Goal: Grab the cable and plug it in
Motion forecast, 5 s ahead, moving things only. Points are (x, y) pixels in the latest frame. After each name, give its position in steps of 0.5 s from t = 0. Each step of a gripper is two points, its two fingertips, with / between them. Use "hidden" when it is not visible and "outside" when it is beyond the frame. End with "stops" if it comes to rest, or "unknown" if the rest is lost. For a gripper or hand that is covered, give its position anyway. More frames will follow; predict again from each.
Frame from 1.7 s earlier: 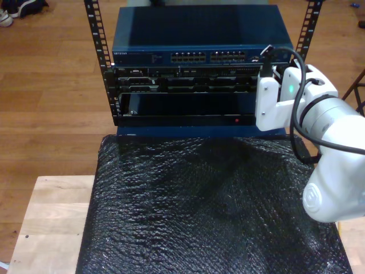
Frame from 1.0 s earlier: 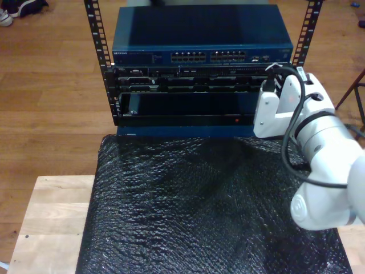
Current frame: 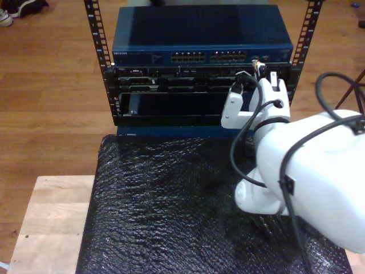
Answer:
yellow ethernet cable: (301, 146) (298, 146) (295, 145) (292, 145) (294, 144) stops
robot gripper: (258, 63)/(257, 67) (253, 63)/(252, 67) (248, 62)/(247, 66) (244, 62)/(242, 65) (246, 58)/(245, 62) (248, 57)/(246, 60) (247, 55)/(246, 59) stops

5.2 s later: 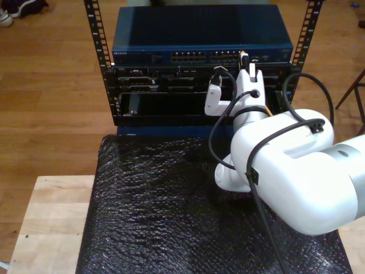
robot gripper: (244, 54)/(243, 58) (243, 55)/(242, 61) (246, 61)/(244, 71) (256, 65)/(254, 78) (290, 65)/(288, 78) (346, 70)/(343, 82) outside outside outside outside outside

